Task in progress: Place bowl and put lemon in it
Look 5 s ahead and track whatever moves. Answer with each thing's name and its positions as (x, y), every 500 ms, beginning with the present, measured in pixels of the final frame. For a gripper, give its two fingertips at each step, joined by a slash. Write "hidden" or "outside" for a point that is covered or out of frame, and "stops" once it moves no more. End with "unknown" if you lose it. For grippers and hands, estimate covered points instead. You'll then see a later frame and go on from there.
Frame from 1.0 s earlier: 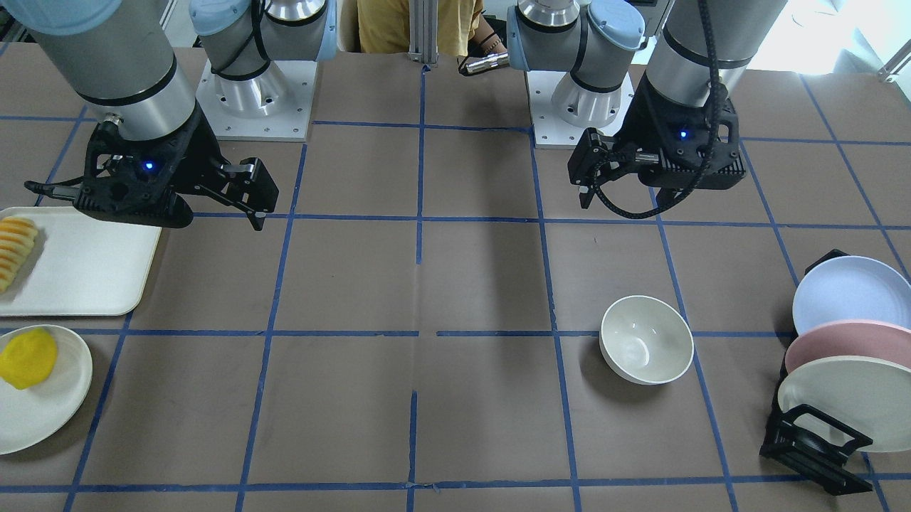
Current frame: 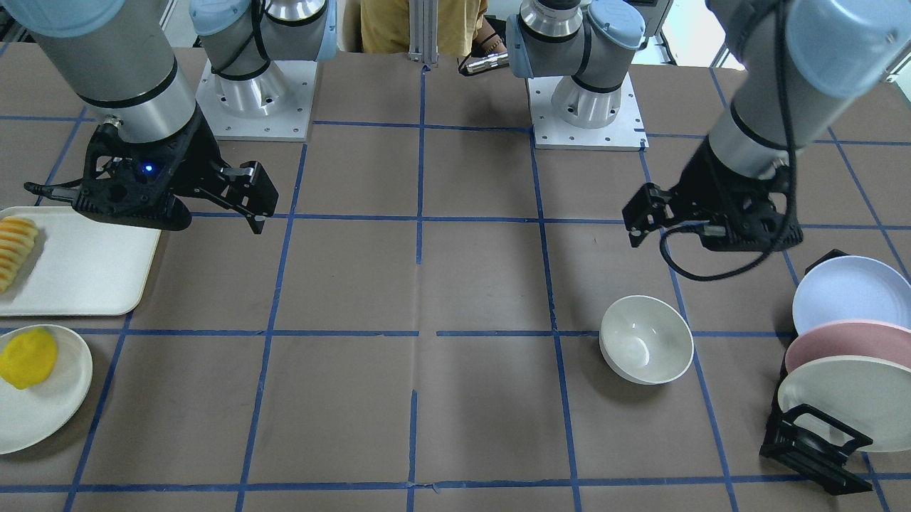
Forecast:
white bowl: (646, 340) (646, 340) (646, 340) (644, 339) (639, 336) (635, 334) (566, 325) (475, 316) (441, 320) (420, 324) (421, 326)
yellow lemon: (27, 358) (27, 358) (27, 358) (27, 358) (27, 358) (27, 358) (27, 358) (27, 358) (29, 358) (25, 351) (41, 322)
robot's left gripper: (698, 242)/(634, 243) (740, 334)/(685, 337) (728, 352)/(677, 354) (709, 347)/(662, 345) (680, 339)/(671, 339) (671, 340)/(671, 340) (637, 333)/(637, 333) (514, 318)/(514, 318) (467, 315)/(467, 315) (466, 327)/(458, 327) (557, 326)/(505, 324)
robot's right gripper: (259, 229)/(184, 220) (260, 237)/(186, 229) (253, 237)/(178, 233) (232, 236)/(157, 233) (214, 245)/(141, 240) (149, 295)/(80, 289) (88, 340)/(19, 345) (56, 350)/outside (60, 352)/(0, 360) (47, 355)/(5, 360) (48, 316)/(3, 319)

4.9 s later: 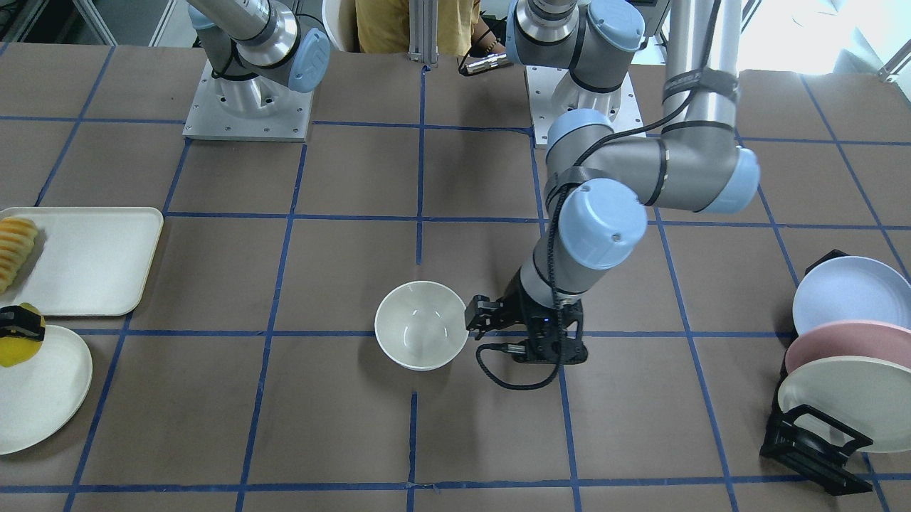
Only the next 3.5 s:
yellow lemon: (16, 337) (105, 283) (224, 292) (346, 308) (422, 323) (424, 332) stops
robot's left gripper: (521, 335)/(479, 334) (631, 262)/(567, 257) (656, 208)/(589, 203) (658, 217)/(591, 214) (656, 223)/(590, 219) stops
robot's right gripper: (39, 335)/outside (128, 273)/(82, 272) (325, 267)/(281, 266) (418, 288)/(379, 289) (442, 316)/(405, 316) (442, 326)/(407, 327) (448, 330)/(395, 331) (396, 313)/(338, 309)

